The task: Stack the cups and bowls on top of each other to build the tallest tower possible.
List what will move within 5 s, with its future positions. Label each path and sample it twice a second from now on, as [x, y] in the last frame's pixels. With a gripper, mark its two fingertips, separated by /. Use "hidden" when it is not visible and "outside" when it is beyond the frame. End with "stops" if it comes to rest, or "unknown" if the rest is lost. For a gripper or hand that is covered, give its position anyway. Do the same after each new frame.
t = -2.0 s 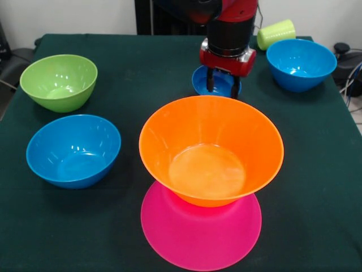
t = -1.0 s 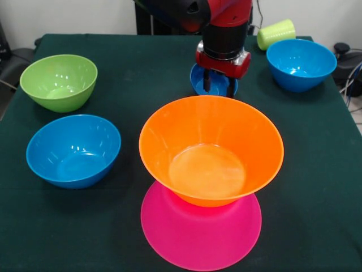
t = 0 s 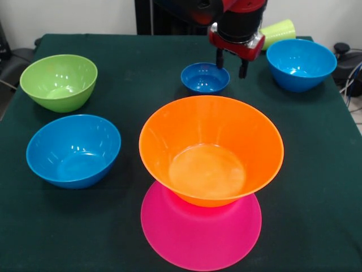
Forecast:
small dark blue bowl: [205, 81] [205, 81] [205, 81] [205, 81] [205, 81] [204, 79] [205, 77] [204, 76] [201, 76] [193, 78] [197, 77]
gripper: [240, 76]/[224, 68] [240, 76]/[223, 68] [235, 77]/[219, 70] [233, 78]/[217, 71] [230, 82]/[213, 75] [226, 85]/[209, 77] [224, 90]/[208, 83] [220, 98]/[205, 90] [218, 99]/[203, 92] [207, 99]/[207, 99] [209, 100]/[209, 100]

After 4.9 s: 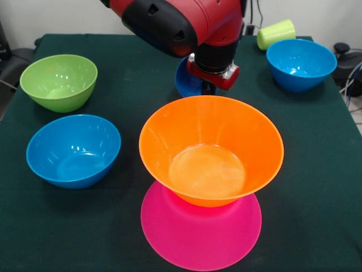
small dark blue bowl: [196, 77] [199, 77] [199, 76] [198, 76] [191, 79] [183, 81] [178, 82] [175, 82] [174, 82] [164, 82] [156, 82]
gripper: [209, 100]/[209, 100] [213, 99]/[213, 99] [217, 91]/[217, 91] [222, 76]/[222, 76] [222, 69]/[222, 69] [223, 66]/[223, 66] [224, 63]/[219, 61] [227, 66]/[210, 60] [222, 66]/[205, 60] [192, 63]/[176, 57] [161, 58]/[144, 56]

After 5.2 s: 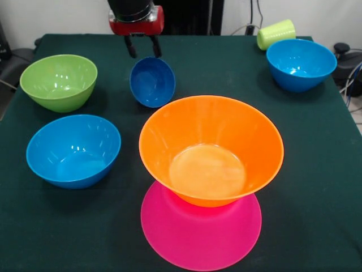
small dark blue bowl: [152, 82] [152, 80] [151, 80] [151, 81] [150, 82] [144, 86] [132, 91] stops
gripper: [156, 56]/[139, 56] [145, 54]/[128, 58] [143, 56]/[125, 59] [141, 57]/[123, 60] [140, 59]/[122, 62] [133, 70]/[113, 70] [128, 74]/[107, 69] [111, 70]/[111, 70] [112, 72]/[104, 69] [135, 72]/[114, 69] [150, 67]/[130, 66]

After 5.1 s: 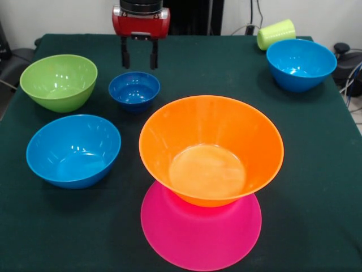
gripper: [150, 67]/[130, 66] [154, 68]/[134, 67] [156, 68]/[136, 68] [161, 69]/[142, 69] [167, 68]/[148, 67] [170, 67]/[151, 67] [164, 78]/[145, 77] [165, 90]/[146, 89] [165, 94]/[146, 93] [166, 97]/[148, 96] [170, 106]/[152, 106]

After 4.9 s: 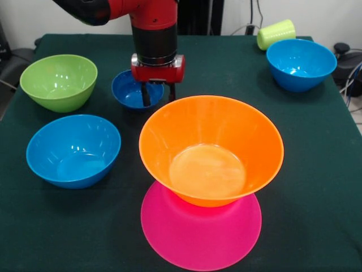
small dark blue bowl: [137, 91] [138, 96] [138, 96] [137, 94] [142, 72] [149, 44] [170, 19] [205, 3] [233, 0] [236, 11] [223, 39]
gripper: [171, 107]/[152, 106] [165, 109]/[158, 109] [165, 108]/[158, 108] [163, 104]/[158, 104] [166, 72]/[166, 72] [175, 38]/[175, 38] [199, 12]/[199, 12] outside outside [272, 6]/[272, 6] [257, 42]/[257, 42]

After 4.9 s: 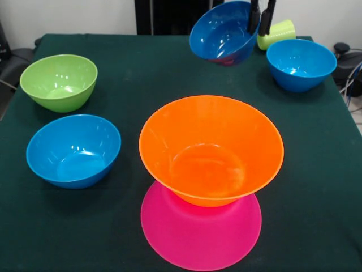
small dark blue bowl: [225, 33] [217, 61] [234, 67] [234, 75] [218, 79] [206, 87] [199, 91] [195, 96] [210, 97] [217, 99] [214, 102]
gripper: [261, 32]/[261, 32] [252, 61]/[252, 61] [272, 67]/[272, 67] [273, 76]/[273, 76] [256, 82]/[256, 82] [245, 90]/[245, 90] [235, 96]/[235, 96] [234, 101]/[234, 101] [247, 102]/[247, 102] [260, 103]/[260, 103] [247, 111]/[247, 111]

